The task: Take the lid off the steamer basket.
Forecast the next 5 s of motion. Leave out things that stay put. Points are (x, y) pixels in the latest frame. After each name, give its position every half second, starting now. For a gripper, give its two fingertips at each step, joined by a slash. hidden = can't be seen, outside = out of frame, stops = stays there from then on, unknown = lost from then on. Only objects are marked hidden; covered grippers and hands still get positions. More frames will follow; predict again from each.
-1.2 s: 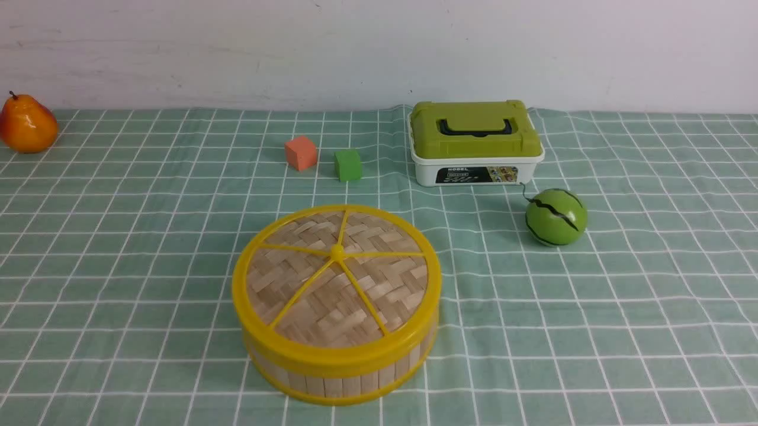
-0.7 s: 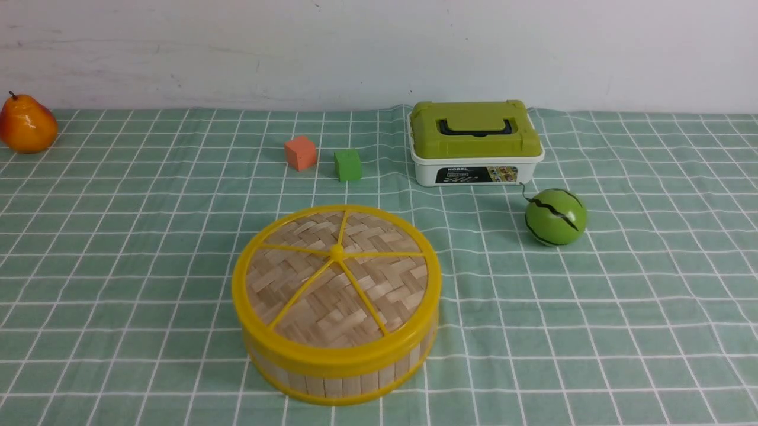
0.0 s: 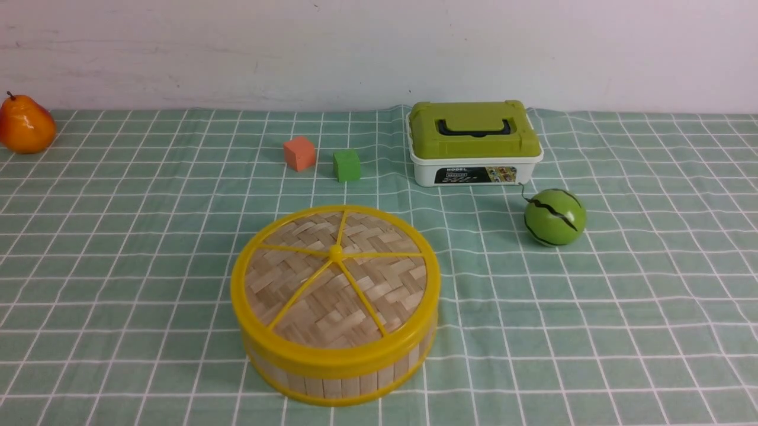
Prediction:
yellow-rimmed woven steamer lid: (336, 286) (336, 286) (336, 286) (336, 286) (336, 286) (336, 286) (336, 286) (336, 286) (362, 260) (425, 195) (521, 220)
robot's right gripper: outside outside outside outside outside (712, 272)/(714, 271) (440, 221)/(444, 218) (309, 235)/(342, 220) (308, 253)/(329, 243) (332, 216)/(340, 212) (554, 176)/(563, 171)

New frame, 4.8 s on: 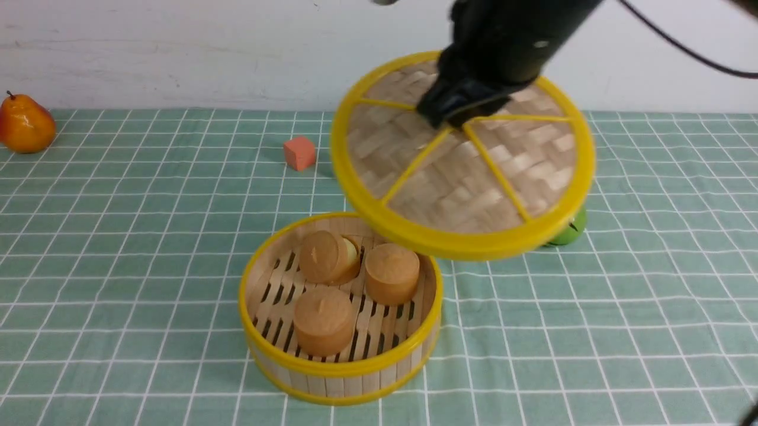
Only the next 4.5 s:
yellow-rimmed woven steamer lid: (463, 156) (608, 316) (571, 338) stops
robot's right gripper: (431, 116)/(440, 111) (584, 273)/(593, 271) (553, 302)/(566, 300) (601, 189)/(624, 185) outside outside outside outside outside outside

